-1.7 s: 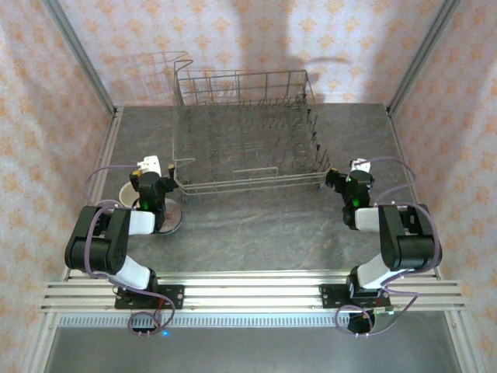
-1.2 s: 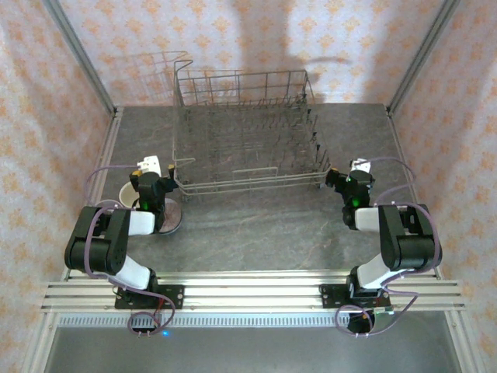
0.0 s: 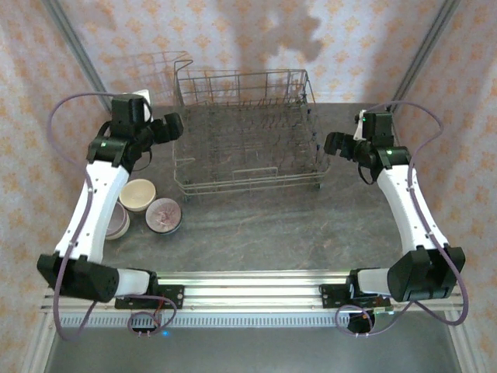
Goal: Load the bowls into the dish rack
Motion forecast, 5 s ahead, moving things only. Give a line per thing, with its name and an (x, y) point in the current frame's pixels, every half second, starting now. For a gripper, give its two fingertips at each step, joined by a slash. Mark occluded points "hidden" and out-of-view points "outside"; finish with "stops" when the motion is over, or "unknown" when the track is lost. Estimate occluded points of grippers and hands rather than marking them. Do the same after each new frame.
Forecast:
wire dish rack: (247, 135) (247, 135) (247, 135) (247, 135) (247, 135) (254, 138) (269, 143) (274, 146) (274, 146) (275, 145) (284, 149)
robot's left gripper: (147, 128)/(175, 122) (172, 143)/(193, 138) (182, 148)/(204, 143) (158, 131)/(185, 124) (176, 143)/(199, 136) (190, 153)/(210, 147) (214, 171)/(233, 165) (211, 163)/(236, 159) (195, 145)/(216, 140) (215, 164)/(226, 162) (238, 178)/(247, 177)
robot's right gripper: (332, 143)/(360, 149) (328, 152)/(355, 161) (327, 155)/(353, 164) (326, 155)/(352, 164) (324, 157)/(351, 166) (326, 159)/(353, 168) (343, 163)/(369, 177) (341, 163)/(365, 179) (337, 164)/(359, 179) (340, 154)/(361, 169) (353, 148)/(376, 163)

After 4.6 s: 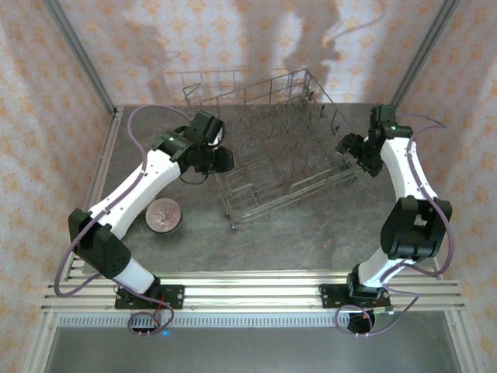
wire dish rack: (275, 145) (286, 150) (295, 155) stops
robot's left gripper: (219, 166)/(230, 164) (244, 182)/(253, 181) (259, 188)/(278, 189) (237, 166)/(258, 165) (154, 173)/(172, 164) (142, 206)/(156, 196) (142, 223)/(157, 212) (143, 224)/(155, 216) stops
robot's right gripper: (342, 153)/(363, 168) (353, 148)/(377, 164) (365, 144)/(392, 159) (356, 145)/(383, 158) (320, 122)/(344, 127) (249, 132)/(262, 128) (202, 165)/(211, 158) (184, 196)/(190, 191) (180, 205)/(187, 200) (178, 207)/(183, 203) (179, 208)/(182, 206)

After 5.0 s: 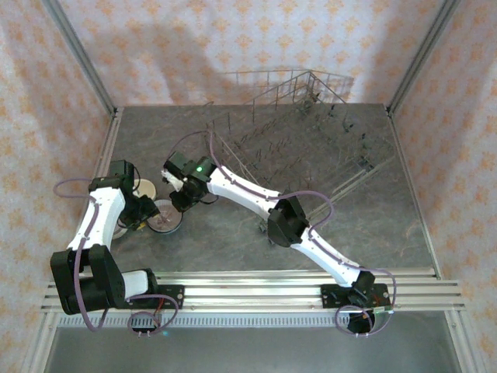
pink patterned bowl: (164, 216) (164, 216) (165, 213) (167, 204) (171, 181) (183, 172) (212, 149) (254, 118) (287, 92) hidden hidden
robot's left gripper: (144, 224)/(155, 217) (147, 224)/(155, 218) (151, 224)/(152, 223) (152, 213)/(152, 213) (156, 190)/(156, 190) (170, 178)/(170, 178) (180, 167)/(180, 166) (187, 126)/(202, 119) (199, 123)/(215, 117) (211, 125)/(227, 120) (215, 120)/(230, 116)
robot's right gripper: (179, 208)/(182, 206) (179, 208)/(181, 206) (179, 208)/(183, 205) (175, 203)/(188, 194) (181, 169)/(194, 160) (196, 167)/(202, 162) (209, 150)/(211, 149) (249, 114)/(250, 114) (323, 86)/(324, 85) (365, 90)/(366, 90) (369, 109)/(369, 108)

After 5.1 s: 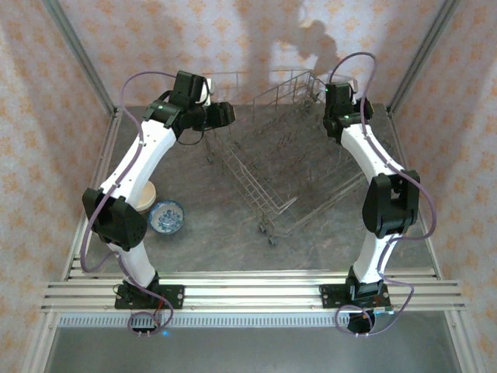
pink patterned bowl: hidden (353, 119) (353, 127) (353, 128) (349, 135) (348, 136) (347, 137) (346, 139) hidden hidden hidden
robot's right gripper: (368, 108)/(369, 108) (365, 106)/(366, 106) (363, 115)/(363, 115) (363, 117)/(364, 116) (357, 121)/(358, 121) (356, 125)/(356, 124) (355, 127)/(355, 126) (354, 129)/(355, 129) (354, 136)/(355, 135) (354, 138)/(362, 132) (348, 138)/(363, 128)

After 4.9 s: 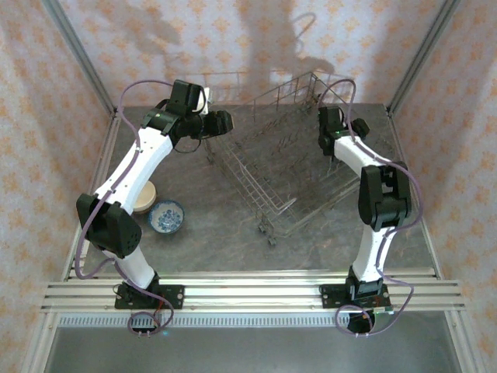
blue and white floral bowl: (165, 217) (165, 217) (165, 217) (165, 217) (166, 217) (167, 217) (167, 218) (169, 218) (177, 216) (186, 215) (192, 209)
robot's left gripper: (215, 128)/(230, 124) (196, 131)/(214, 125) (149, 200)/(167, 184) (144, 216)/(163, 202) (146, 216)/(165, 208) (148, 215)/(167, 209) (146, 213)/(166, 207) (149, 215)/(167, 210) (161, 222)/(175, 218) (172, 223)/(179, 220) (178, 221)/(180, 220)
robot's right gripper: (351, 138)/(363, 129) (332, 131)/(350, 121) (292, 117)/(313, 108) (281, 132)/(301, 122) (281, 134)/(301, 124) (282, 134)/(302, 123) stops

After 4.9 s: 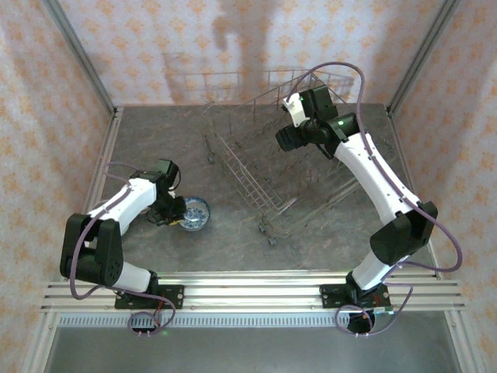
blue and white floral bowl: (193, 214) (187, 190) (189, 131) (228, 130) (241, 131) (246, 133) (248, 134) (260, 130) (310, 109) (339, 96) hidden
robot's left gripper: (178, 221)/(179, 221) (172, 198)/(173, 198) (173, 140)/(174, 140) (215, 135)/(215, 135) (228, 134)/(229, 134) (228, 136)/(229, 136) (231, 139)/(231, 139) (229, 130)/(242, 128) (221, 118)/(239, 115) (212, 135)/(229, 131) (210, 132)/(227, 128)
robot's right gripper: (283, 138)/(303, 127) (284, 132)/(304, 121) (264, 125)/(285, 111) (251, 124)/(268, 112) (249, 126)/(264, 118) (258, 122)/(264, 118) (262, 122)/(263, 122) (270, 119)/(270, 119) (319, 93)/(320, 93) (362, 96)/(362, 96) (357, 111)/(357, 110)

